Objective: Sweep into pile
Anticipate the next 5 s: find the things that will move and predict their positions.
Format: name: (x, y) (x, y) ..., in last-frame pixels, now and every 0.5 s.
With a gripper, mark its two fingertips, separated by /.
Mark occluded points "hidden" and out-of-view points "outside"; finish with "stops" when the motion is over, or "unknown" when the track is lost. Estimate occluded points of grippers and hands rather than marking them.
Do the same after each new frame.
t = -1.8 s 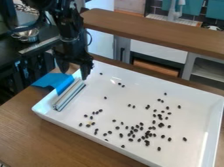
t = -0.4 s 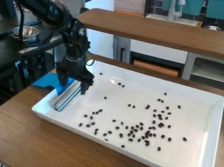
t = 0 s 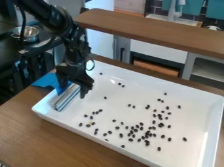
silver metal bar: (69, 94) (69, 94) (68, 101) (74, 107) (86, 115) (108, 125) (133, 135) (152, 141) (148, 117) (118, 93) (94, 80)
black beans: (138, 123) (138, 123) (138, 123) (138, 123) (139, 124) (141, 126) (149, 131) (157, 136) (160, 137) stops
robot gripper: (63, 89)/(82, 98) (61, 94)/(72, 99) (61, 100)/(70, 105) (67, 105)/(77, 110) (80, 113)/(90, 118) (101, 123)/(112, 130) (126, 133)/(139, 141) (144, 140)/(158, 147) (140, 116)/(153, 119) (110, 91)/(122, 95) (87, 78)/(98, 82)

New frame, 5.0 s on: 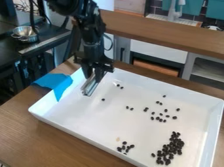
silver metal bar: (94, 80) (92, 86) (95, 91) (103, 93) (116, 99) (135, 110) (154, 121) (161, 116) (168, 112) (131, 94) (110, 116)
black beans: (160, 137) (160, 137) (160, 137) (161, 137) (161, 137) (163, 138) (164, 139) (166, 139) (168, 140) stops
robot gripper: (87, 78)/(98, 82) (86, 85)/(95, 89) (88, 90)/(97, 94) (96, 93)/(106, 97) (109, 99)/(119, 104) (127, 109)/(138, 114) (146, 120)/(157, 125) (153, 114)/(165, 119) (159, 109)/(172, 113) (124, 91)/(135, 96) (104, 113)/(114, 119)

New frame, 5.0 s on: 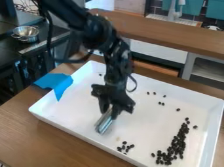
silver metal bar: (110, 116) (111, 126) (119, 134) (127, 135) (140, 139) (162, 147) (152, 126) (134, 100) (124, 87) (128, 91) (134, 95)
black beans: (168, 140) (168, 140) (168, 140) (170, 139) (172, 139) (175, 142) stops
robot gripper: (104, 113)/(114, 119) (104, 123)/(115, 130) (114, 130)/(125, 136) (121, 131)/(132, 137) (133, 135)/(145, 142) (153, 144)/(167, 151) (145, 123)/(158, 128) (127, 98)/(139, 103) (117, 86)/(127, 90) (122, 90)/(131, 94) (128, 94)/(138, 98)

